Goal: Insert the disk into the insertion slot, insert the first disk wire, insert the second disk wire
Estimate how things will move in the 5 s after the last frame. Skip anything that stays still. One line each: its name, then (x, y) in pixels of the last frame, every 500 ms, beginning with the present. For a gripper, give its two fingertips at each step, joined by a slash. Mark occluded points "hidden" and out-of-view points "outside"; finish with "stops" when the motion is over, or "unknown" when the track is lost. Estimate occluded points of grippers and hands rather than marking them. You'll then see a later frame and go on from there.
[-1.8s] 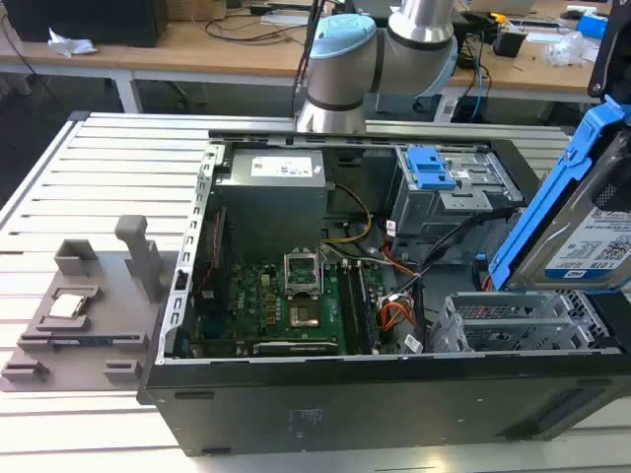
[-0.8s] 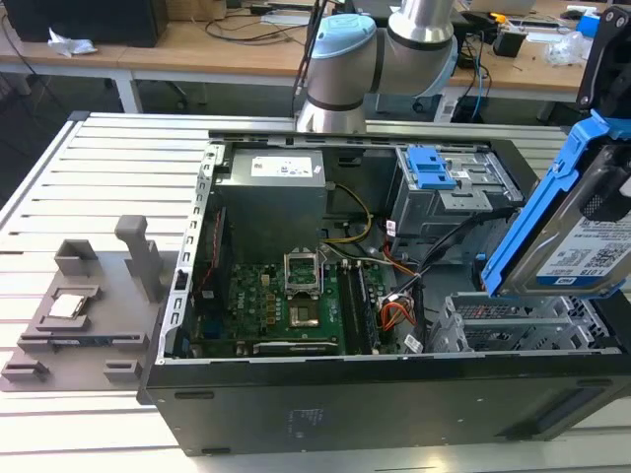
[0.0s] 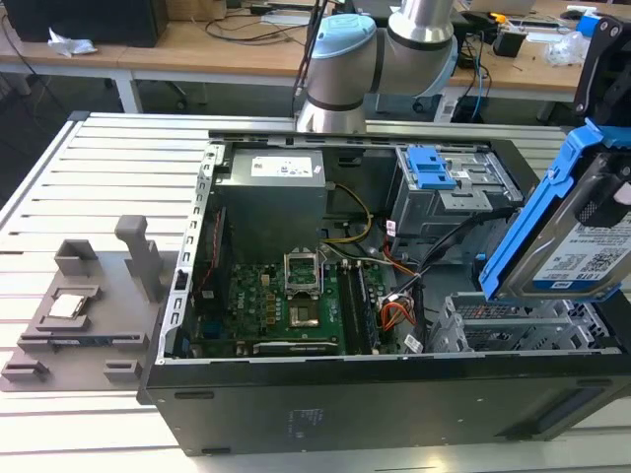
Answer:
hard disk in blue caddy: (591, 220) (590, 222) (588, 224) (587, 226) (586, 228) (584, 230) (583, 233) (581, 235) (579, 238) (578, 241) (576, 243)
gripper: (576, 188)/(597, 214) (575, 190)/(596, 216) (574, 192)/(594, 217) (572, 194)/(593, 219) (571, 196)/(591, 221) (570, 197)/(590, 223) (568, 200)/(587, 226) (565, 204)/(584, 230) (563, 207)/(582, 233) (562, 209)/(580, 235) (560, 212)/(578, 238)

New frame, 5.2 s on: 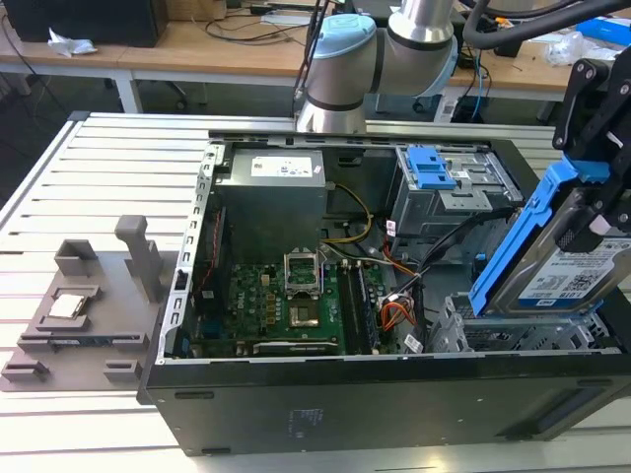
hard disk in blue caddy: (575, 244) (573, 246) (572, 248) (570, 251) (567, 251) (563, 249) (556, 245) (551, 251) (546, 258) (542, 264) (539, 268)
gripper: (559, 213)/(577, 239) (557, 215)/(575, 241) (555, 218)/(573, 244) (554, 221)/(571, 246) (552, 224)/(569, 249) (548, 221)/(565, 246) (541, 213)/(556, 237) (536, 219)/(552, 243) (530, 228)/(545, 252) (527, 234)/(541, 258) (523, 240)/(536, 264)

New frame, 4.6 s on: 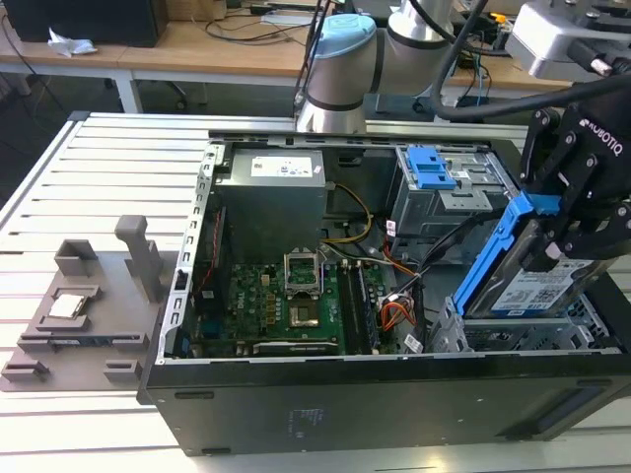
hard disk in blue caddy: (541, 265) (539, 268) (537, 272) (534, 275) (532, 279) (529, 283) (521, 294) (495, 328) (485, 342) stops
gripper: (526, 235)/(540, 259) (522, 241)/(536, 264) (520, 243)/(534, 267) (519, 246)/(532, 270) (516, 250)/(529, 273) (513, 255)/(526, 278) (511, 258)/(524, 281) (511, 257)/(524, 282) (509, 251)/(528, 287) (514, 264)/(520, 276) (517, 269)/(517, 270)

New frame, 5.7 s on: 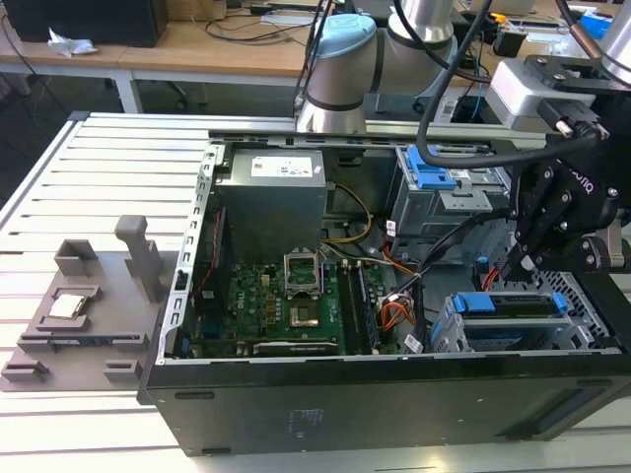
gripper: (517, 269)/(517, 270) (534, 266)/(535, 266) (542, 261)/(542, 261) (550, 255)/(550, 255) (551, 256)/(551, 256) (549, 254)/(552, 259) (546, 248)/(556, 264) (545, 249)/(558, 264) (540, 244)/(552, 259) (537, 241)/(549, 255) (541, 244)/(554, 258)

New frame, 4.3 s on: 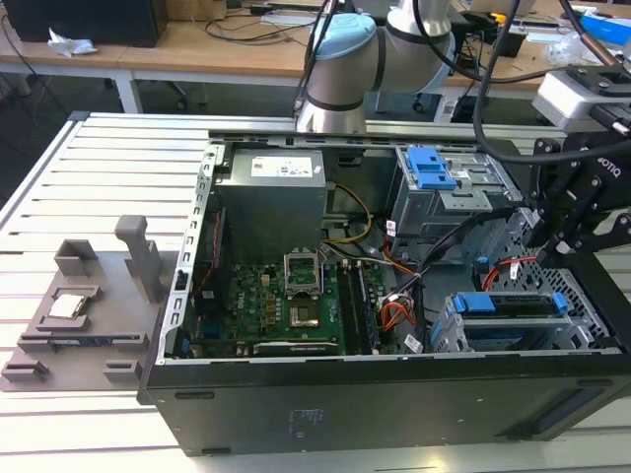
gripper: (537, 241)/(549, 256) (539, 242)/(551, 256) (544, 246)/(556, 259) (549, 250)/(562, 263) (552, 252)/(560, 261) (553, 254)/(558, 259) (555, 251)/(560, 256) (552, 255)/(558, 260) (545, 259)/(549, 264) (542, 267)/(546, 272) (542, 268)/(546, 274)

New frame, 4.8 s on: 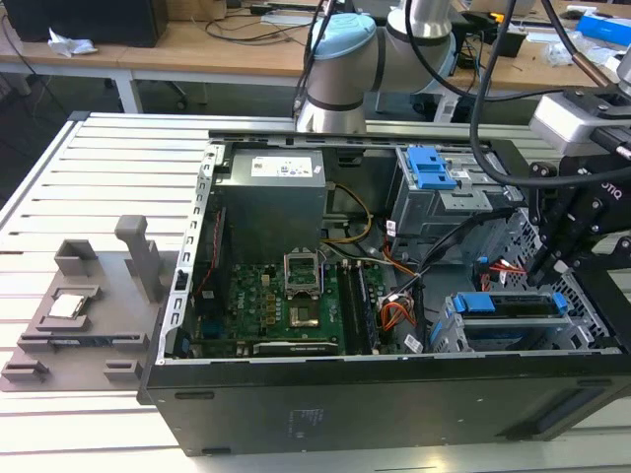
red and black disk power wire: (504, 271) (504, 271) (504, 271) (504, 271) (505, 273) (508, 278) (510, 282) (513, 285) (515, 288) (516, 290) (511, 284)
gripper: (542, 268)/(546, 274) (542, 268)/(546, 274) (540, 268)/(544, 273) (540, 267)/(543, 273) (540, 268)/(543, 274) (547, 281)/(551, 287) (554, 292)/(557, 298) (558, 299)/(561, 306) (561, 307)/(565, 313) (561, 309)/(565, 315) (556, 301)/(559, 307)

